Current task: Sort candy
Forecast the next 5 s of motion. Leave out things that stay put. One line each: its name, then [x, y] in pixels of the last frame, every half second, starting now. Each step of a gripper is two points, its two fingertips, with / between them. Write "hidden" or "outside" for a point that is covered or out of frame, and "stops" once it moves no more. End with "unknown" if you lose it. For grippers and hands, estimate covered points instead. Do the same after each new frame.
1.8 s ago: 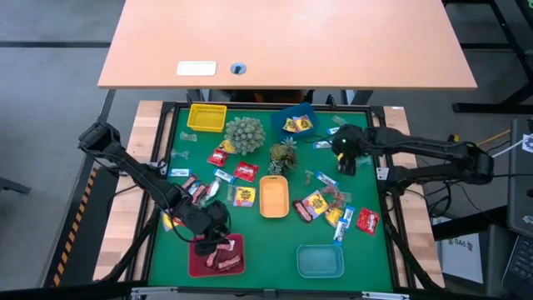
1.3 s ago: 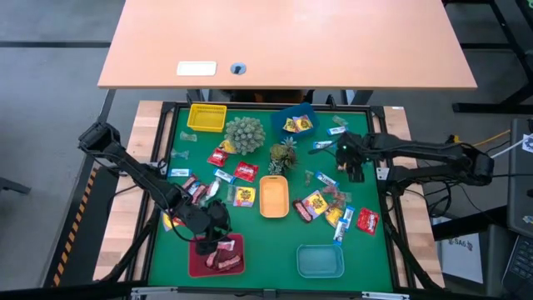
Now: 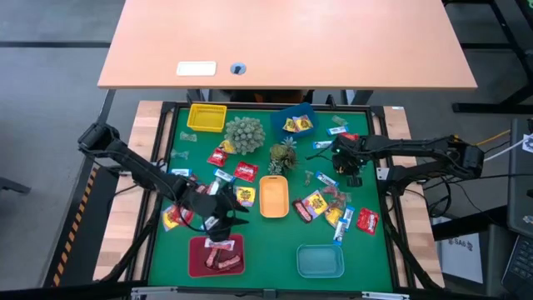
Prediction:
brown candy bar: [341, 167] [330, 165] [312, 171] [301, 189] [294, 204] [290, 212] [286, 212] stops
robot's left gripper: [250, 212]/[249, 221] [259, 197]/[258, 207] [266, 183]/[265, 193] [275, 185]/[274, 196] [287, 200]/[284, 210] [284, 208]/[281, 217] [285, 207]/[281, 216] [284, 209]/[280, 218] stops
robot's right gripper: [344, 170]/[344, 167] [333, 172]/[333, 169] [306, 179]/[305, 176] [298, 196]/[297, 193] [294, 216]/[294, 214] [288, 218]/[289, 216] [282, 215]/[282, 213] [282, 215]/[282, 213] [280, 213]/[281, 211] [280, 213]/[281, 211] [287, 222]/[285, 216]

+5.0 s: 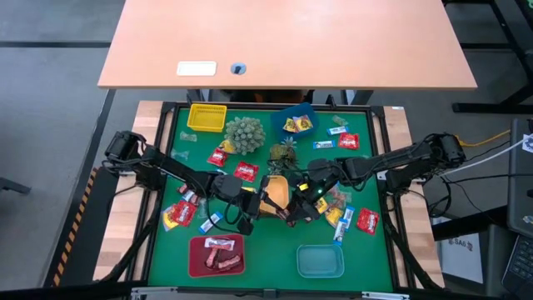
brown candy bar: [283, 213] [259, 245] [230, 259] [226, 256] [227, 253] [227, 252] hidden [226, 250] stops
robot's left gripper: [282, 213]/[280, 218] [260, 237]/[257, 242] [226, 254]/[225, 258] [223, 245]/[224, 249] [224, 244]/[225, 248] [221, 240]/[223, 246] [235, 246]/[236, 254] [260, 217]/[261, 226] [262, 213]/[262, 222] stops
robot's right gripper: [287, 222]/[285, 216] [301, 218]/[297, 210] [311, 216]/[309, 207] [309, 211]/[307, 201] [311, 210]/[310, 200] [312, 210]/[311, 200] [321, 200]/[321, 190] [321, 176]/[325, 165] [323, 179]/[327, 169] [323, 182]/[327, 172] [324, 184]/[327, 175]

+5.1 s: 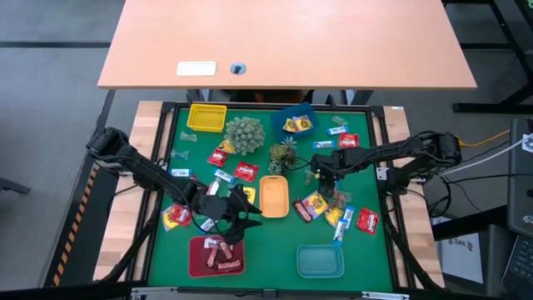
blue and white candy bar: [326, 179] [326, 179] [324, 178] [319, 207] [324, 242] [326, 256] [321, 257] stops
robot's left gripper: [262, 213]/[262, 223] [265, 202]/[266, 212] [267, 193]/[268, 203] stops
robot's right gripper: [324, 183]/[327, 176] [324, 183]/[326, 178] [323, 181]/[324, 175] [314, 210]/[315, 204] [329, 254]/[327, 247] [331, 260]/[328, 250] [341, 252]/[336, 239] [346, 235]/[339, 225] stops

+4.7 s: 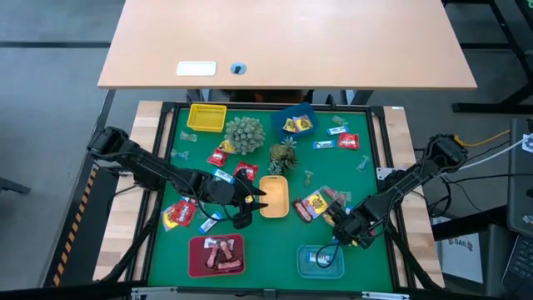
blue and white candy bar: [339, 232] [336, 234] [333, 237] [330, 246] [326, 254] [323, 262] [320, 265] [318, 269] stops
robot's left gripper: [266, 195]/[267, 205] [266, 195]/[267, 205] [266, 195]/[267, 205] [266, 195]/[267, 205] [266, 195]/[267, 205] [266, 195]/[267, 205] [263, 194]/[264, 203] [228, 182]/[233, 190] [215, 180]/[221, 187] stops
robot's right gripper: [344, 234]/[336, 226] [342, 234]/[338, 229] [337, 233]/[333, 227] [328, 251]/[324, 244] [325, 266]/[323, 259] [327, 268]/[324, 258] [327, 268]/[323, 253] [322, 263]/[319, 248] stops

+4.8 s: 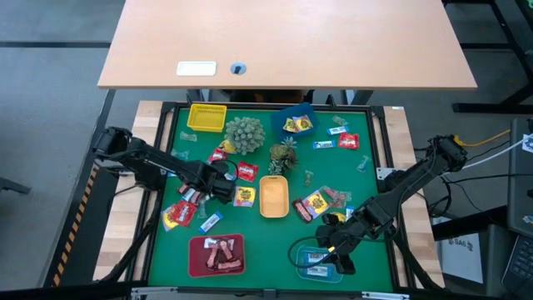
silver wrapped candy bar: [212, 189] [212, 190] [212, 190] [213, 192] [221, 201] [225, 223] [211, 253] stops
robot's left gripper: [215, 178]/[221, 184] [213, 182]/[218, 187] [216, 184]/[216, 185] [216, 187]/[216, 187] [226, 193]/[226, 193] [233, 220]/[233, 220] [217, 248]/[217, 248] [214, 248]/[214, 248] [215, 240]/[216, 246] [222, 230]/[224, 235] [222, 229]/[224, 234]
robot's right gripper: [323, 262]/[320, 247] [323, 262]/[320, 247] [323, 262]/[319, 247] [313, 251]/[311, 237] [308, 223]/[308, 209] [309, 210]/[310, 196] [309, 210]/[309, 196] [309, 210]/[309, 196] [309, 210]/[310, 196] [327, 207]/[330, 194] [346, 213]/[356, 204]

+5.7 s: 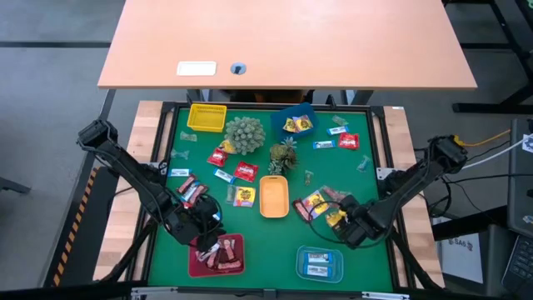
blue and white candy bar: hidden hidden hidden hidden hidden hidden [328, 257] [323, 261] [320, 264] stops
robot's left gripper: [223, 227]/[225, 232] [223, 226]/[225, 232] [224, 226]/[226, 231] [224, 225]/[226, 231] [224, 225]/[226, 231] [224, 225]/[226, 230] [225, 223]/[227, 229] [227, 219]/[228, 225] [227, 218]/[229, 225] [230, 208]/[232, 214] [232, 186]/[234, 192]
robot's right gripper: [343, 223]/[354, 216] [344, 221]/[354, 215] [343, 222]/[354, 215] [343, 225]/[350, 218] [344, 224]/[347, 220] [348, 233]/[351, 228] [338, 257]/[338, 250] [325, 272]/[323, 266] [325, 274]/[323, 264] [325, 275]/[322, 261] [333, 265]/[330, 251]

